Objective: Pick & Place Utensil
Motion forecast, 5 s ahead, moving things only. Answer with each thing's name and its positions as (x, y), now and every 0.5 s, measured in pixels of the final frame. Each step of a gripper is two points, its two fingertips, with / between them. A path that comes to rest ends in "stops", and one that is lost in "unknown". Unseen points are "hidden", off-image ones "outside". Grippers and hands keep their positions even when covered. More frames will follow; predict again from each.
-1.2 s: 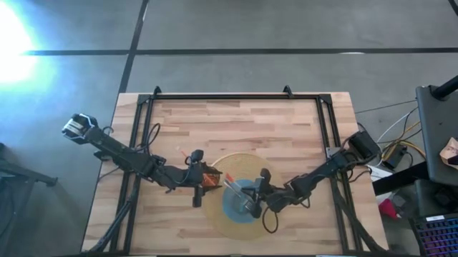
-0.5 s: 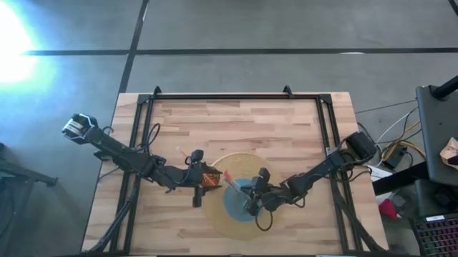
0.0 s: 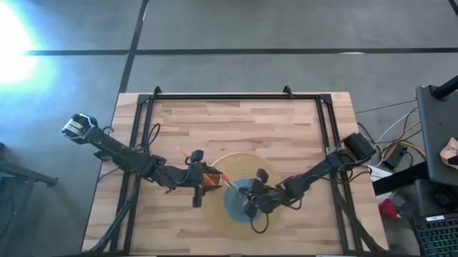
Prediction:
robot's left gripper: (222, 174)/(222, 186) (222, 174)/(222, 186) (222, 174)/(222, 186) (222, 174)/(222, 186) (219, 171)/(219, 184) (195, 159)/(194, 167) (180, 168)/(179, 168) (170, 172)/(170, 172) (172, 175)/(172, 175) (173, 178)/(173, 178) (177, 166)/(177, 166)
robot's right gripper: (239, 189)/(239, 189) (241, 188)/(241, 188) (240, 190)/(242, 187) (240, 190)/(242, 186) (240, 187)/(241, 184) (253, 164)/(253, 164) (277, 147)/(277, 147) (294, 144)/(294, 144) (299, 146)/(299, 146) (308, 145)/(308, 145) (301, 143)/(301, 143)

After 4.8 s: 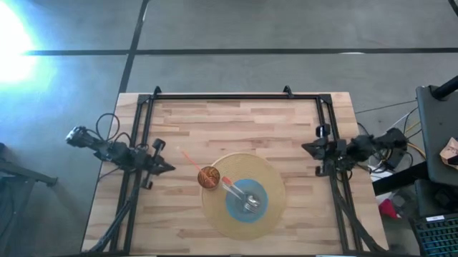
robot's left gripper: (175, 171)/(175, 171) (180, 158)/(180, 158) (181, 161)/(181, 161) (181, 156)/(181, 156) stops
robot's right gripper: (302, 145)/(302, 145) (300, 135)/(300, 135) (292, 140)/(292, 140) stops

